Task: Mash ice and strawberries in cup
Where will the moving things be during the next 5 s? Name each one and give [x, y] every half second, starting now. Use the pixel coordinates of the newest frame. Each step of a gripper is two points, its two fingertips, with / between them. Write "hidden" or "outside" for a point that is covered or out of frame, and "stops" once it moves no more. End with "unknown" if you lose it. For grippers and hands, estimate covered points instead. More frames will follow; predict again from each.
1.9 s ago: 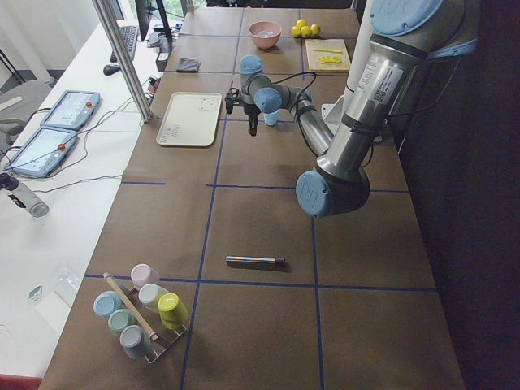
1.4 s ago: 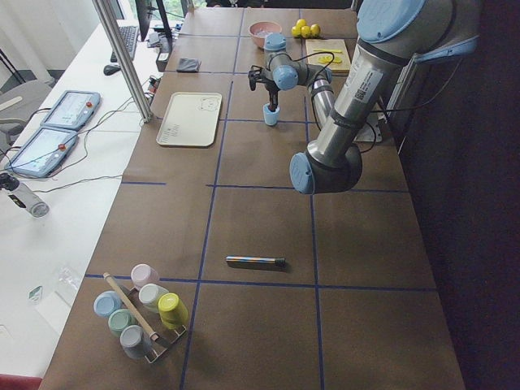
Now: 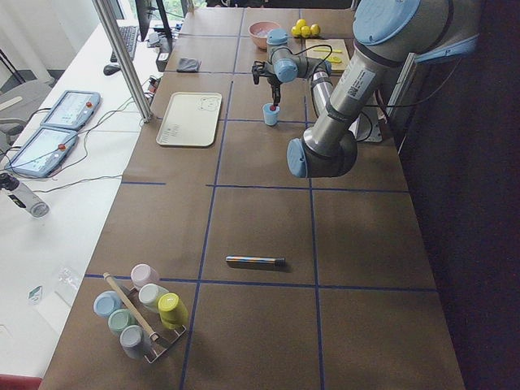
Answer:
steel muddler with black tip: [255, 262] [255, 262] [255, 262] [255, 262] [255, 262] [255, 262] [255, 262] [255, 262] [255, 262] [249, 246] [242, 229]
robot's left gripper: [275, 106]/[275, 100] [276, 108]/[274, 95] [266, 127]/[268, 114] [241, 167]/[249, 151] [233, 220]/[243, 199] [238, 257]/[246, 233] [239, 273]/[243, 248] [246, 268]/[249, 245] [246, 269]/[249, 248] [246, 264]/[248, 253] [242, 247]/[243, 241]

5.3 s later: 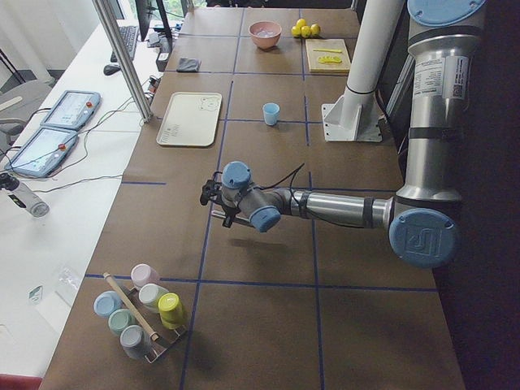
steel muddler with black tip: [238, 220] [223, 173] [219, 134] [238, 110] [256, 87] [262, 85] [266, 87] [268, 91] [269, 93] [268, 81] [265, 72]
robot's left gripper: [229, 221]/[231, 215] [208, 160]/[212, 155] [215, 112]/[220, 108] [245, 82]/[251, 80] [252, 76]/[258, 74] [261, 78]/[267, 76] [263, 79]/[269, 77] [264, 88]/[270, 86] [265, 88]/[271, 86] [264, 76]/[269, 74] [258, 65]/[264, 62]

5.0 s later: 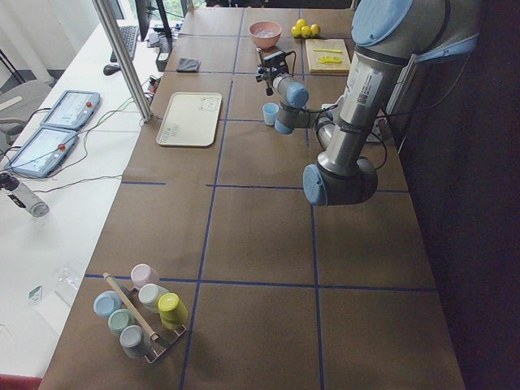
steel muddler with black tip: [265, 71] [254, 83] [245, 97] [245, 137] [246, 178] [247, 212] [249, 231] [250, 250] [252, 259] stops
robot's left gripper: [258, 65]/[264, 63] [250, 70]/[255, 68] [232, 101]/[238, 99] [227, 142]/[231, 137] [231, 191]/[234, 185] [237, 221]/[239, 214] [240, 246]/[241, 239] [241, 261]/[242, 254] [242, 264]/[243, 257] [244, 263]/[245, 253] [242, 262]/[247, 240]

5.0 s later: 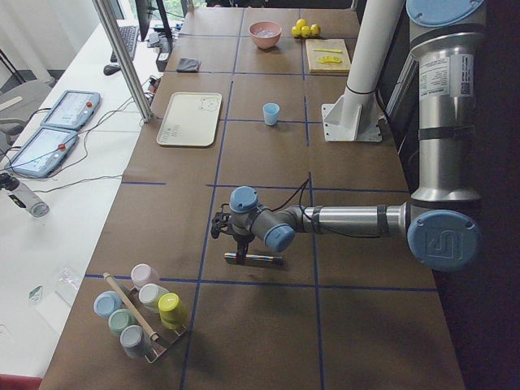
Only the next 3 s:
robot's left gripper: [242, 262]/[247, 240] [235, 266]/[243, 243] [219, 279]/[229, 251] [228, 289]/[236, 259] [236, 294]/[243, 263] [240, 297]/[247, 267] [243, 298]/[249, 268]

